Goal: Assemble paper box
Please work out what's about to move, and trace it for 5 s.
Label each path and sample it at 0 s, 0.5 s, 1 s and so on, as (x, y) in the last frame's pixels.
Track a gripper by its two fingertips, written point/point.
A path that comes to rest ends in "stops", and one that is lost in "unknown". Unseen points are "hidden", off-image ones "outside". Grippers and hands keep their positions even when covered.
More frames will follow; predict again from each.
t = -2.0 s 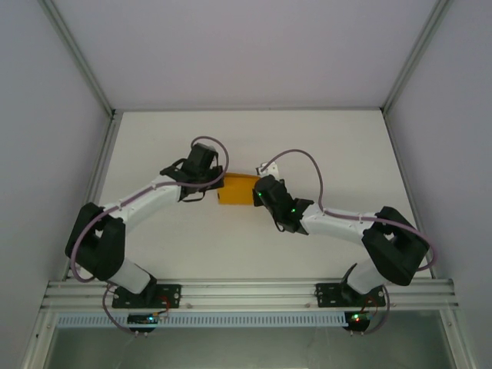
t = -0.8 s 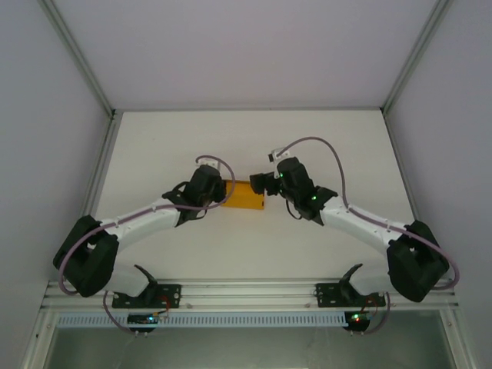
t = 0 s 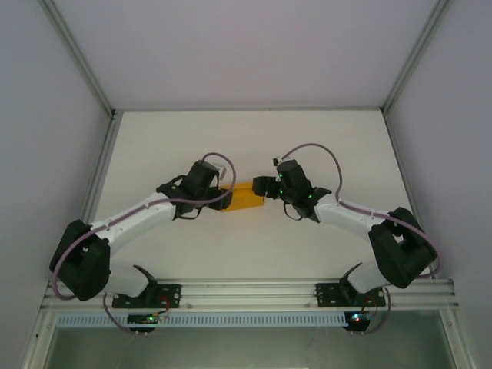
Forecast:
robot's left gripper: (215, 189)/(229, 193) (205, 181)/(224, 181) (213, 186)/(224, 184) (223, 186)/(226, 186) (224, 184)/(226, 184) (226, 179)/(229, 179) (211, 166)/(234, 168) (179, 165)/(205, 163) (164, 181)/(190, 177) stops
robot's right gripper: (257, 180)/(275, 180) (258, 180)/(273, 181) (258, 181)/(272, 182) (262, 185)/(269, 185) (265, 184)/(268, 184) (267, 181)/(270, 182) (261, 172)/(279, 173) (242, 194)/(251, 168) (248, 200)/(246, 181) (253, 180)/(253, 170) (258, 196)/(260, 171)

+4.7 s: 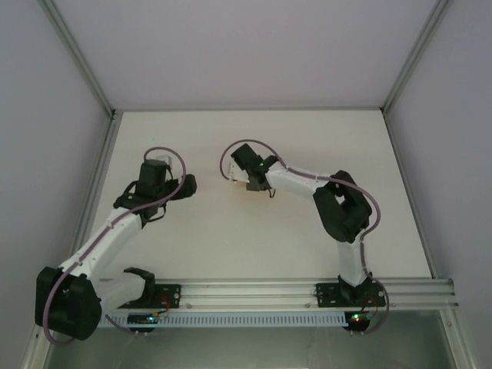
orange paper box: hidden hidden (257, 188) (258, 189) (260, 192) (259, 194) (258, 192) (258, 190) (255, 191) (249, 194) (249, 194)
robot's left gripper: (162, 182)/(189, 177) (162, 184)/(189, 179) (204, 191)/(225, 191) (241, 198)/(258, 199) (239, 191)/(258, 191) (238, 189)/(252, 187) (240, 186)/(249, 184) (241, 181)/(248, 179) (236, 184)/(251, 181) (230, 196)/(250, 193) (236, 205)/(252, 202)
robot's right gripper: (257, 178)/(259, 165) (255, 208)/(257, 181) (261, 162)/(277, 146) (253, 170)/(268, 160) (256, 177)/(265, 173) (258, 181)/(265, 180) (258, 180)/(265, 179) (259, 177)/(266, 177) (257, 179)/(264, 179) (254, 182)/(260, 182) (254, 183)/(260, 183)

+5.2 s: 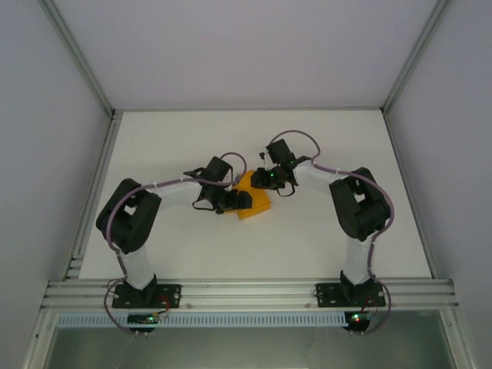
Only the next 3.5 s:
robot's left gripper: (237, 207)/(252, 205) (244, 205)/(251, 204) (244, 205)/(251, 203) (244, 203)/(250, 201) (234, 194)/(251, 192) (173, 165)/(199, 159) (133, 181)/(160, 175) (133, 179)/(159, 175)
robot's right gripper: (254, 183)/(260, 183) (255, 181)/(261, 182) (256, 181)/(261, 181) (256, 180)/(263, 180) (251, 171)/(267, 170) (284, 156)/(310, 156) (318, 177)/(344, 176) (327, 176)/(353, 177)

